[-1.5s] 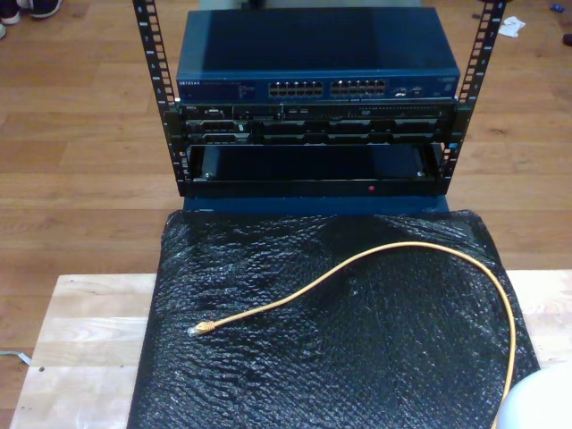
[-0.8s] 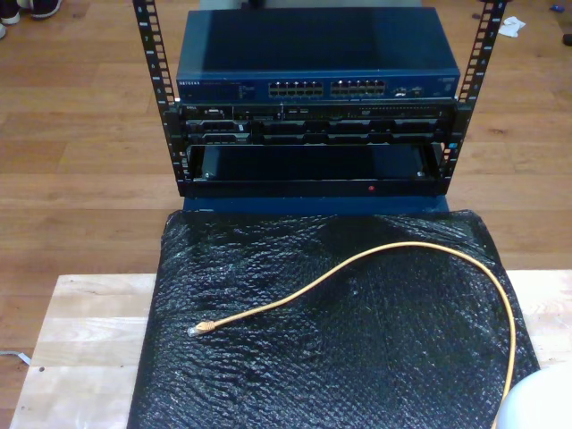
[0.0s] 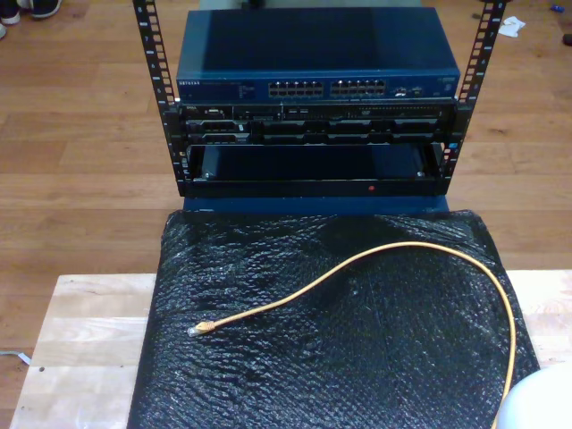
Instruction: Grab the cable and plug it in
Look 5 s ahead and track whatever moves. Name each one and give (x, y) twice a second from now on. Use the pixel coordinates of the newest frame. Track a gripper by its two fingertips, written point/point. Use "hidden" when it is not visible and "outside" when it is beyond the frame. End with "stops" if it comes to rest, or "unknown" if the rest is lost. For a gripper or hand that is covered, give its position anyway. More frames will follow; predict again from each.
robot's left gripper: outside outside outside outside outside outside outside outside outside outside (26, 400)/outside

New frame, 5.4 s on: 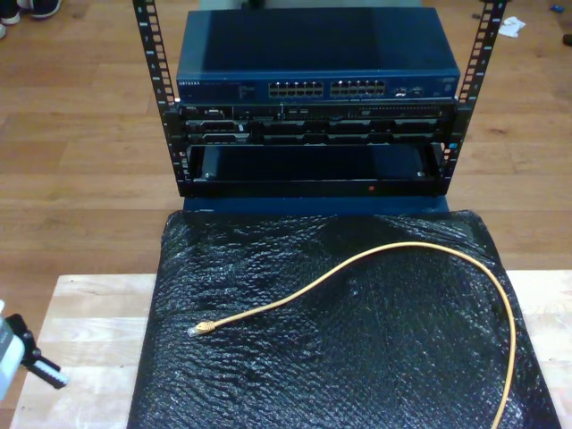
robot's left gripper: (54, 386)/outside (76, 372)/outside (97, 366)/outside (89, 358)/(75, 420) stops
robot's right gripper: outside outside outside (538, 245)/(517, 197) (481, 241)/(461, 195) (425, 249)/(404, 204) (395, 234)/(380, 190) (384, 233)/(370, 188) (332, 232)/(321, 186) (301, 273)/(287, 226) (265, 313)/(247, 266)

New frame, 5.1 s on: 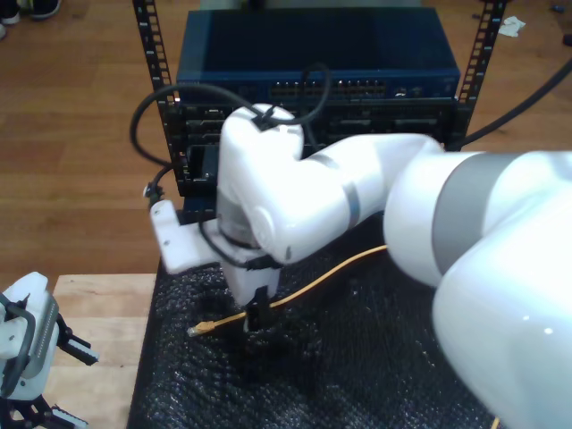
yellow ethernet cable: (393, 246) (393, 246) (393, 246) (393, 246) (393, 246) (393, 246) (393, 246) (393, 246) (393, 246) (394, 245) (410, 243)
robot's right gripper: (256, 319)/(238, 272) (237, 329)/(224, 281) (225, 346)/(213, 302) (224, 335)/(215, 306) (224, 333)/(215, 305) (228, 330)/(219, 303) (223, 335)/(215, 308) (222, 330)/(216, 310) (222, 325)/(217, 310) (222, 320)/(220, 313) (252, 291)/(250, 283)

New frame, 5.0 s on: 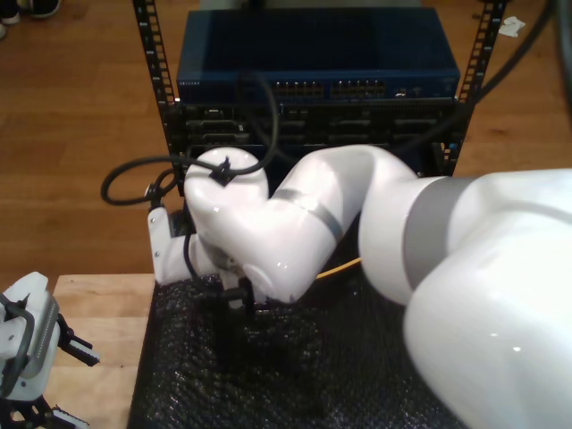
yellow ethernet cable: (410, 243) (443, 244) (470, 255) (488, 261) (494, 268) (495, 269) (492, 270) (484, 272) (475, 276) stops
robot's left gripper: (91, 361)/(76, 423) (93, 362)/(78, 424) (120, 325)/(106, 387) (175, 301)/(165, 359) (220, 269)/(214, 325) (261, 250)/(257, 303) (294, 244)/(288, 295) (296, 246)/(289, 298) (298, 252)/(292, 297) (299, 259)/(294, 289) (304, 256)/(300, 282)
robot's right gripper: (252, 291)/(250, 283) (282, 262)/(281, 254) (317, 255)/(317, 248) (352, 267)/(351, 260) (372, 270)/(371, 263) (372, 261)/(371, 254) (367, 264)/(366, 256) (353, 268)/(351, 261) (334, 286)/(333, 279) (333, 284)/(332, 277) (334, 279)/(333, 272)

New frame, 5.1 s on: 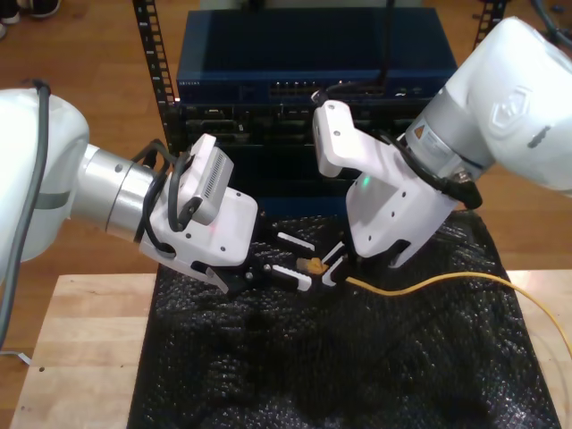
yellow ethernet cable: (474, 274) (474, 274) (474, 275) (473, 276) (464, 280) (447, 276) (436, 275) (427, 272) (415, 267) (402, 273) (397, 275)
robot's left gripper: (303, 256)/(300, 281) (303, 259)/(300, 281) (303, 263)/(302, 278) (304, 269)/(304, 276) (289, 260)/(289, 266) (267, 235)/(266, 239) (260, 217)/(259, 220) (254, 202)/(251, 205) (246, 184)/(241, 186) (239, 179)/(232, 181) (232, 175)/(225, 176)
robot's right gripper: (335, 277)/(334, 270) (335, 275)/(334, 267) (334, 276)/(333, 268) (334, 279)/(333, 268) (346, 279)/(337, 223) (350, 256)/(340, 194) (355, 203)/(347, 126) (319, 203)/(307, 119) (294, 208)/(277, 119) (255, 215)/(235, 130) (254, 190)/(242, 128)

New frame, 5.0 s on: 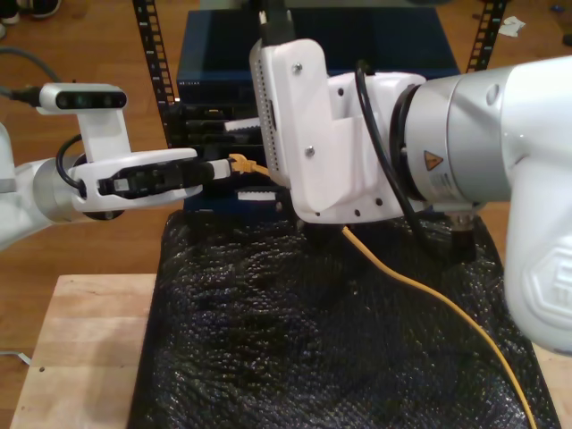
yellow ethernet cable: (397, 275) (396, 278) (399, 277) (405, 273) (415, 266) (415, 267) (415, 268) (439, 253) (462, 248) (482, 250) (493, 254)
robot's left gripper: (232, 175)/(225, 176) (227, 176)/(219, 176) (226, 176)/(219, 176) (227, 177)/(219, 177) (227, 178)/(219, 178) (235, 181)/(199, 178) (243, 183)/(182, 178) (243, 181)/(184, 176) (251, 186)/(209, 183) (249, 203)/(229, 210) (201, 233)/(201, 256)
robot's right gripper: (254, 190)/(242, 128) (252, 186)/(244, 143) (250, 182)/(244, 149) (249, 180)/(245, 157) (247, 174)/(245, 163) (247, 174)/(245, 163) (247, 173)/(245, 162) (281, 137)/(280, 126) (307, 130)/(308, 120) (364, 138)/(365, 129) (373, 150)/(374, 143)

